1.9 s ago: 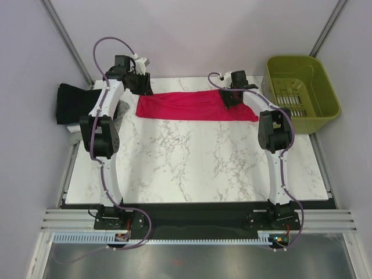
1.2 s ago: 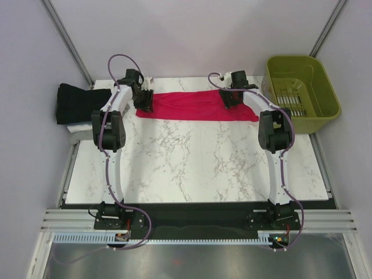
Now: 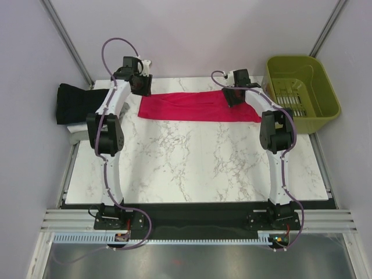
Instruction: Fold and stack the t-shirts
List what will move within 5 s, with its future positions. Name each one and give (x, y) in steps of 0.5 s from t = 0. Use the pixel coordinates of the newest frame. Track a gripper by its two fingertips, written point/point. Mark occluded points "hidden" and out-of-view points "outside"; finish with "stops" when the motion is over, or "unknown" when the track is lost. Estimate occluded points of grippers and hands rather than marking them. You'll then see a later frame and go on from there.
red t-shirt: (199, 107) (199, 107) (193, 108) (187, 117) (181, 127) (182, 129) (182, 130) (183, 130) (183, 131) (186, 133) (188, 134)
robot's left gripper: (145, 94)/(151, 95) (156, 106)/(161, 106) (152, 121)/(156, 122) (156, 146)/(160, 147) (167, 162)/(170, 165) (170, 166)/(173, 169) (167, 139)/(170, 143) (160, 145)/(163, 147) (161, 150)/(164, 152) (172, 159)/(174, 162) (177, 159)/(179, 162)
robot's right gripper: (230, 105)/(241, 100) (229, 104)/(240, 100) (221, 97)/(232, 94) (208, 93)/(218, 90) (193, 92)/(204, 90) (193, 88)/(204, 86) (212, 80)/(222, 82) (214, 101)/(222, 105) (217, 101)/(217, 101) (212, 94)/(212, 94) (208, 91)/(213, 95)

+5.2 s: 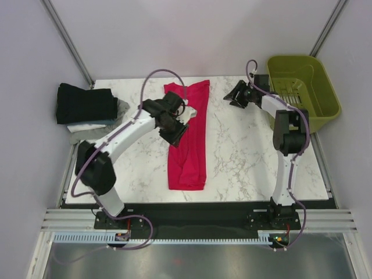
red t-shirt: (188, 134) (188, 134) (188, 134) (188, 134) (188, 134) (188, 134) (189, 126) (189, 116) (188, 112) stops
robot's left gripper: (173, 144)/(177, 147) (166, 155)/(175, 154) (163, 183)/(171, 179) (166, 185)/(173, 180) (168, 185)/(174, 180) (171, 183)/(172, 181) (174, 169)/(174, 169) (175, 121)/(175, 121) (172, 109)/(178, 106) (163, 140)/(168, 136) (166, 144)/(171, 139)
robot's right gripper: (223, 99)/(229, 104) (222, 137)/(228, 142) (214, 175)/(219, 180) (200, 174)/(206, 179) (200, 176)/(205, 180) (199, 182)/(201, 183) (202, 169)/(202, 169) (201, 125)/(201, 125) (201, 114)/(208, 117) (209, 134)/(216, 138) (203, 138)/(209, 142)

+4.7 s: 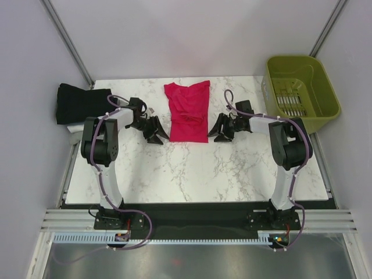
red t-shirt: (188, 112) (188, 112) (188, 112) (188, 112) (194, 117) (196, 122) stops
robot's left gripper: (163, 143)/(169, 139) (168, 143)/(173, 138) (172, 139)/(176, 135) (174, 140)/(175, 138) (173, 126)/(174, 124) (174, 164)/(180, 158) (184, 155)/(189, 150) (185, 160)/(190, 155) (189, 161)/(193, 157) (189, 157)/(189, 157) (187, 140)/(187, 140)
robot's right gripper: (208, 136)/(214, 140) (201, 139)/(207, 143) (200, 139)/(206, 143) (204, 141)/(204, 141) (209, 129)/(209, 129) (212, 145)/(212, 145) (213, 145)/(213, 145) (213, 145)/(213, 145) (213, 145)/(213, 145) (213, 145)/(213, 145) (215, 134)/(215, 134)

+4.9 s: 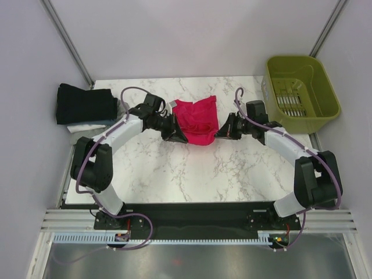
red t-shirt: (196, 121) (196, 119) (196, 121) (195, 116) (195, 114) (195, 114) (195, 114) (196, 115) (179, 113) (127, 99) (111, 93)
robot's left gripper: (187, 142)/(187, 142) (186, 139)/(186, 139) (181, 119)/(181, 119) (181, 99)/(185, 97) (158, 104)/(164, 99) (167, 121)/(173, 115) (177, 118)/(184, 112) (188, 118)/(189, 118) (174, 109)/(174, 109) (126, 95)/(126, 95) (105, 92)/(105, 92)
robot's right gripper: (215, 136)/(215, 136) (214, 126)/(214, 126) (207, 114)/(207, 114) (205, 95)/(211, 97) (221, 94)/(232, 96) (204, 106)/(213, 108) (203, 111)/(212, 113) (201, 111)/(210, 113) (209, 103)/(220, 104) (216, 100)/(227, 101) (214, 103)/(224, 105)

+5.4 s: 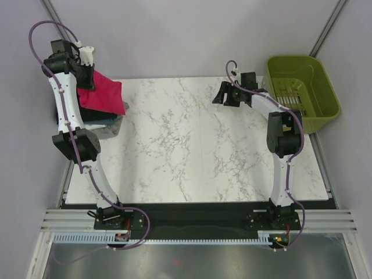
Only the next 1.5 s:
red t-shirt: (102, 95) (95, 93) (89, 94) (84, 92)
robot's left gripper: (94, 88)/(94, 88) (79, 84)/(79, 84) (75, 90)/(75, 90) (69, 74)/(87, 80)

